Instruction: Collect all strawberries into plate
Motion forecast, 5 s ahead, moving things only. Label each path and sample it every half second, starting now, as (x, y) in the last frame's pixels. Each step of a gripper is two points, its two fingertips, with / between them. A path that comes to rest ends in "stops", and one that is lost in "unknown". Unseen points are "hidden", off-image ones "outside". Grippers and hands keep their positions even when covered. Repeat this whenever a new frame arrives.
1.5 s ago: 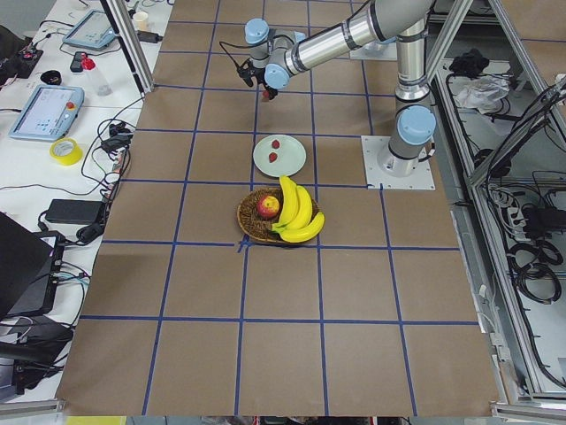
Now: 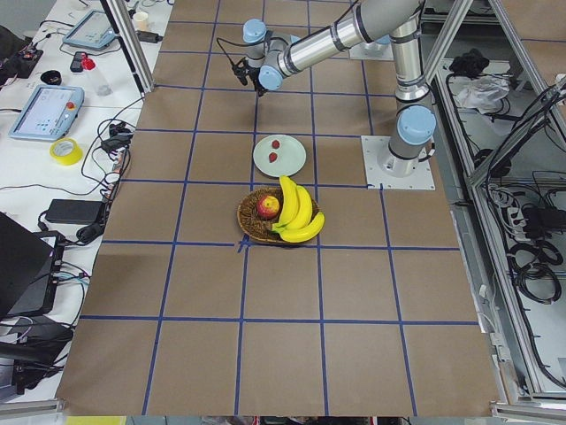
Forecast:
red strawberry: (261, 93) (265, 113) (269, 133) (270, 146) (271, 159) (273, 164) stops
robot's left gripper: (261, 96)/(257, 91) (262, 114)/(259, 110) (268, 137)/(266, 132) (276, 156)/(275, 151) (274, 165)/(272, 160) (272, 169)/(271, 164) (276, 169)/(275, 163) (268, 161)/(265, 146) (256, 112)/(254, 95) (263, 74)/(263, 56) (271, 70)/(271, 52)

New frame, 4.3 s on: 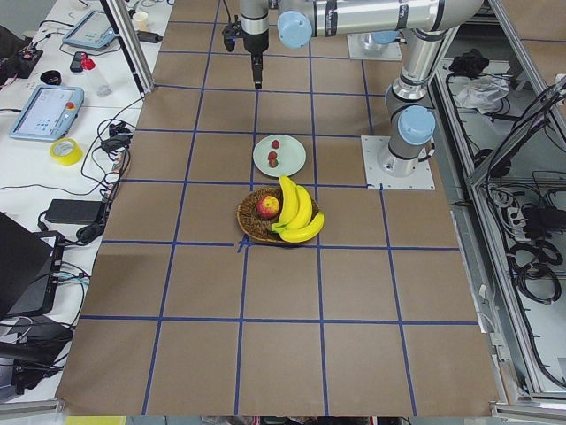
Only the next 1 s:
robot's left gripper: (259, 86)/(259, 69) (267, 69)/(266, 51) (275, 73)/(275, 56)

